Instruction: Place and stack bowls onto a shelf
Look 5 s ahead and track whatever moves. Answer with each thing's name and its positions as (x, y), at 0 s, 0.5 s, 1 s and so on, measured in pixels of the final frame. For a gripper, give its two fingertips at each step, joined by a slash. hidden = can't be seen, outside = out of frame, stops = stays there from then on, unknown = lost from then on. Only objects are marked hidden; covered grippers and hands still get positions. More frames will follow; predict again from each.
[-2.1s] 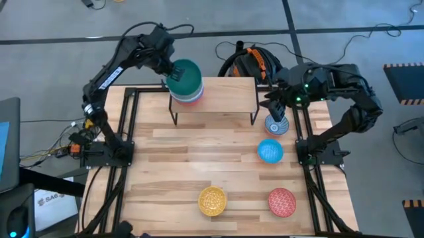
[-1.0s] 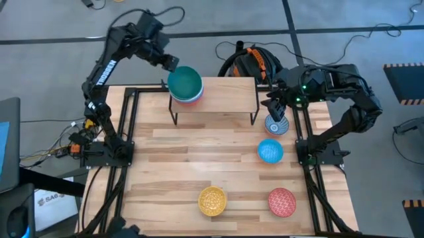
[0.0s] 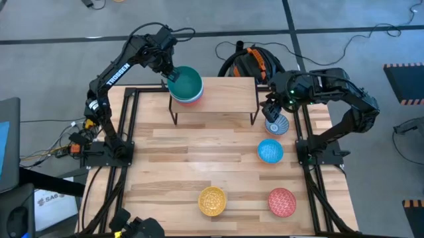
robot's left gripper: (162, 68)/(167, 71) (156, 66)/(161, 70) (150, 64)/(155, 67) (150, 61)/(153, 64) (170, 81)/(172, 84) (184, 109)/(184, 109) (186, 111)/(186, 111) (187, 104)/(187, 104) (190, 108)/(190, 109) (189, 125)/(189, 125) (197, 145)/(197, 145)
robot's right gripper: (261, 105)/(267, 98) (260, 105)/(266, 98) (260, 105)/(266, 98) (260, 104)/(266, 98) (260, 103)/(266, 95) (256, 105)/(262, 99) (257, 108)/(263, 101) (259, 107)/(265, 99) (261, 109)/(267, 101) (262, 133)/(266, 125) (273, 146)/(275, 136)

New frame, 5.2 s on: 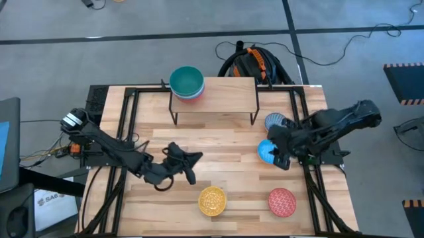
bright blue bowl: (270, 151) (270, 151) (270, 151) (270, 151) (260, 149) (249, 147) (237, 145) (237, 144) (235, 143) (236, 142) (235, 135)
robot's left gripper: (204, 153)/(204, 154) (212, 161)/(212, 161) (214, 157)/(215, 161) (213, 147)/(217, 151) (214, 137)/(218, 140) (215, 134)/(219, 137) (222, 138)/(225, 141) (227, 137)/(231, 141) (226, 135)/(229, 138) (229, 136)/(230, 136) (230, 131)/(230, 131)
robot's right gripper: (269, 153)/(272, 144) (272, 157)/(278, 150) (277, 151)/(285, 146) (278, 149)/(285, 145) (272, 145)/(273, 145) (253, 142)/(254, 142) (244, 139)/(245, 138) (246, 135)/(247, 135) (244, 134)/(244, 133) (245, 133)/(246, 131) (250, 131)/(252, 126)

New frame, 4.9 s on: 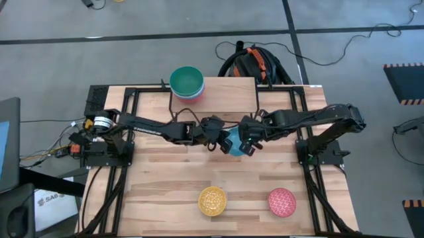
bright blue bowl: (236, 142) (230, 108) (228, 86) (231, 91) (232, 98) (231, 97) (230, 96) stops
robot's left gripper: (230, 134)/(230, 134) (222, 99)/(222, 99) (222, 75)/(222, 75) (220, 80)/(220, 80) (224, 89)/(224, 89) (223, 83)/(223, 83) (223, 84)/(223, 84) (223, 85)/(223, 86) (221, 81)/(225, 84) (221, 74)/(224, 78) (202, 83)/(206, 88)
robot's right gripper: (248, 133)/(250, 129) (259, 115)/(262, 110) (265, 105)/(269, 100) (266, 101)/(270, 96) (266, 101)/(270, 97) (266, 101)/(270, 96) (266, 101)/(269, 96) (265, 100)/(269, 96) (264, 101)/(268, 96) (249, 107)/(252, 103) (231, 114)/(232, 112)

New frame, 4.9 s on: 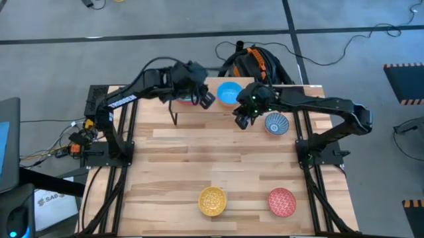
robot's left gripper: (203, 80)/(208, 84) (192, 90)/(197, 95) (189, 94)/(194, 98) (190, 95)/(195, 99) (206, 112)/(210, 117) (222, 146)/(225, 151) (235, 164)/(238, 169) (243, 165)/(245, 171) (235, 168)/(238, 174) (217, 169)/(220, 174) (200, 174)/(204, 179)
robot's right gripper: (232, 114)/(234, 112) (227, 115)/(228, 113) (230, 103)/(231, 102) (229, 108)/(230, 106) (239, 122)/(240, 120) (266, 138)/(267, 136) (283, 145)/(287, 141) (282, 131)/(290, 129) (269, 145)/(274, 143) (241, 177)/(244, 173) (220, 193)/(224, 187)

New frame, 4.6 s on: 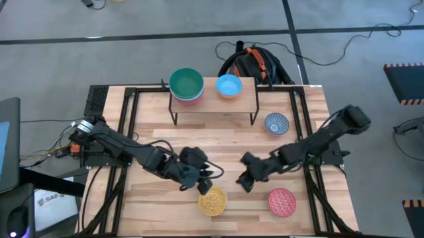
yellow patterned bowl: (212, 201) (212, 201) (213, 201) (215, 201) (218, 196) (221, 194) (221, 189) (228, 167) (229, 134) (229, 99) (228, 80)
robot's left gripper: (211, 167)/(214, 172) (197, 177)/(201, 182) (194, 186)/(198, 191) (197, 189)/(201, 194) (206, 187)/(209, 191) (210, 184)/(213, 188) (214, 178)/(214, 178) (221, 160)/(221, 160) (222, 83)/(222, 83) (220, 63)/(220, 63) (225, 68)/(225, 68)
robot's right gripper: (236, 182)/(239, 178) (221, 192)/(224, 186) (220, 192)/(221, 189) (222, 192)/(222, 191) (226, 183)/(227, 182) (229, 180)/(229, 179) (229, 177)/(230, 175) (239, 168)/(242, 163) (262, 138)/(267, 132) (263, 119)/(268, 114) (263, 107)/(269, 103)

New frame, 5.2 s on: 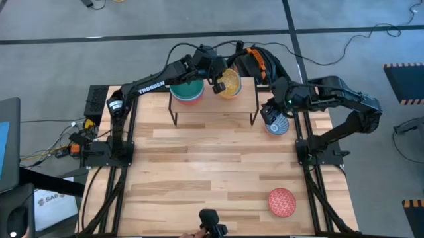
robot's left gripper: (225, 69)/(225, 69) (226, 70)/(226, 71) (224, 70)/(225, 73) (216, 59)/(219, 65) (201, 66)/(205, 71) (214, 84)/(217, 89) (205, 94)/(209, 99) (205, 100)/(209, 106) (224, 131)/(228, 136) (222, 149)/(226, 155) (222, 167)/(225, 173)
robot's right gripper: (263, 106)/(269, 102) (263, 106)/(269, 102) (261, 105)/(267, 101) (249, 92)/(255, 88) (234, 76)/(238, 72) (236, 84)/(238, 82) (232, 89)/(234, 86) (239, 88)/(241, 85) (259, 114)/(262, 112) (273, 154)/(277, 149) (281, 189)/(284, 182)

